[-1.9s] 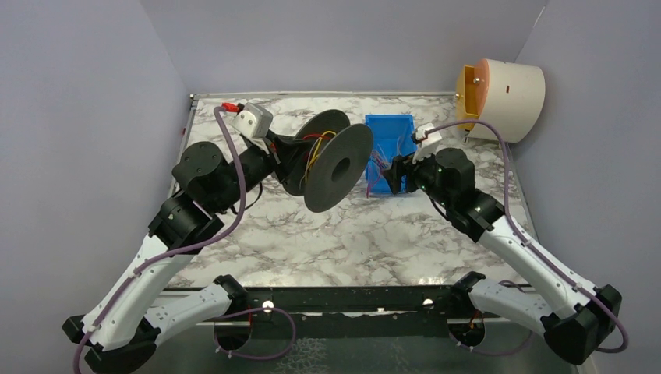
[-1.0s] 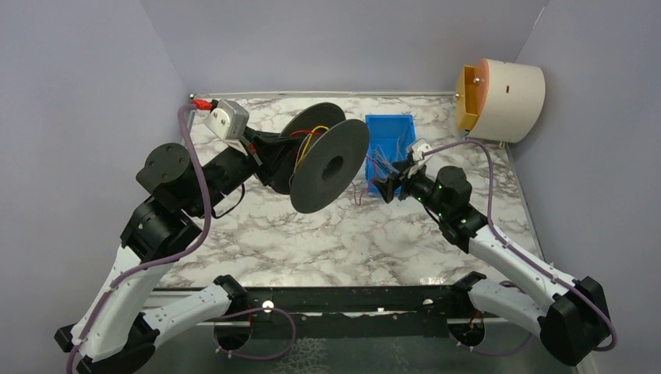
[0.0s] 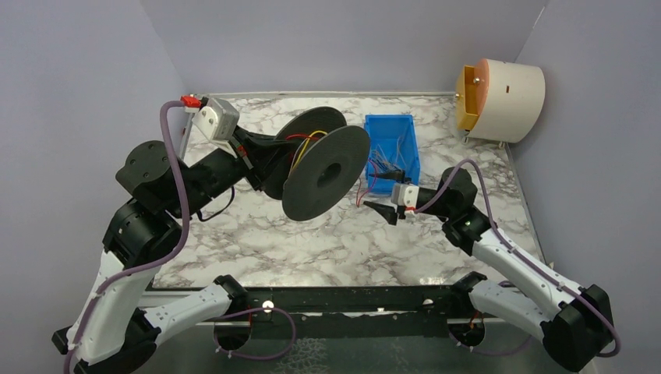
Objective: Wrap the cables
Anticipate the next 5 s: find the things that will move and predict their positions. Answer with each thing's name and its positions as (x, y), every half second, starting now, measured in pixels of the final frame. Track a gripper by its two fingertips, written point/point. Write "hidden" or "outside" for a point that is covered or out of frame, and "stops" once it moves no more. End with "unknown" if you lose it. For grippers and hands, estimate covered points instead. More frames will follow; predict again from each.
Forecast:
black cable spool: (315, 163) (319, 164) (320, 164) (318, 142) (296, 131) (302, 145) (314, 168) (321, 200) (326, 213) (326, 220) (336, 234)
thin red cable: (339, 163) (344, 165) (344, 164) (331, 162) (312, 174) (311, 180) (319, 183) (330, 197) (340, 199) (340, 213) (349, 223)
robot's left gripper: (293, 142)/(293, 142) (298, 142)/(298, 142) (299, 141)/(299, 141) (292, 122)/(292, 122) (275, 118)/(275, 118) (287, 123)/(287, 123) (301, 146)/(301, 146) (321, 182)/(321, 182) (326, 196)/(326, 196) (323, 203)/(323, 203) (330, 216)/(330, 216)
robot's right gripper: (364, 201)/(368, 176) (355, 194)/(358, 175) (358, 187)/(358, 187) (339, 221)/(339, 221) (316, 247)/(316, 247) (309, 252)/(309, 252) (330, 225)/(330, 225) (358, 181)/(358, 181) (370, 171)/(370, 171) (363, 206)/(363, 206) (361, 240)/(361, 240)

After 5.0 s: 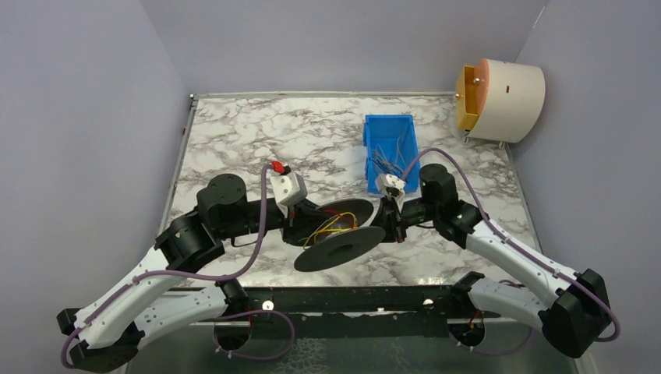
black cable spool: (336, 235) (353, 229) (367, 216) (372, 204) (367, 192) (357, 181) (327, 165) (315, 169) (304, 160) (294, 153) (294, 153)
thin red cable: (349, 223) (362, 221) (371, 210) (374, 199) (368, 189) (353, 175) (322, 158) (318, 168) (312, 164) hidden (301, 160)
robot's left gripper: (329, 216)/(329, 216) (343, 208)/(343, 208) (351, 190)/(351, 190) (354, 179)/(354, 179) (342, 168)/(342, 168) (334, 159)/(334, 159) (309, 146)/(309, 146) (307, 148)/(307, 148) (301, 129)/(301, 129) (308, 139)/(308, 139) (308, 135)/(308, 135)
robot's right gripper: (361, 240)/(361, 240) (367, 248)/(367, 248) (371, 230)/(371, 230) (372, 223)/(372, 223) (371, 229)/(370, 224) (371, 230)/(371, 221) (371, 221)/(375, 213) (381, 201)/(391, 196) (389, 190)/(407, 187) (392, 193)/(413, 191) (396, 194)/(417, 193)

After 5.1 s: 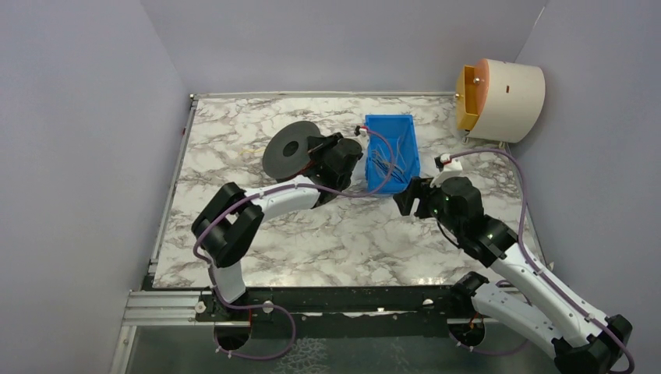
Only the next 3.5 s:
robot's left gripper: (310, 137)/(310, 137) (315, 135)/(316, 135) (314, 140)/(318, 146) (312, 143)/(322, 156) (314, 147)/(333, 162) (318, 159)/(343, 173) (312, 153)/(340, 164) (283, 161)/(314, 171)
robot's right gripper: (396, 195)/(417, 193) (400, 197)/(422, 196) (400, 202)/(422, 199) (399, 203)/(421, 200) (397, 205)/(419, 202) (394, 204)/(418, 202) (384, 194)/(413, 194) (397, 174)/(429, 172)

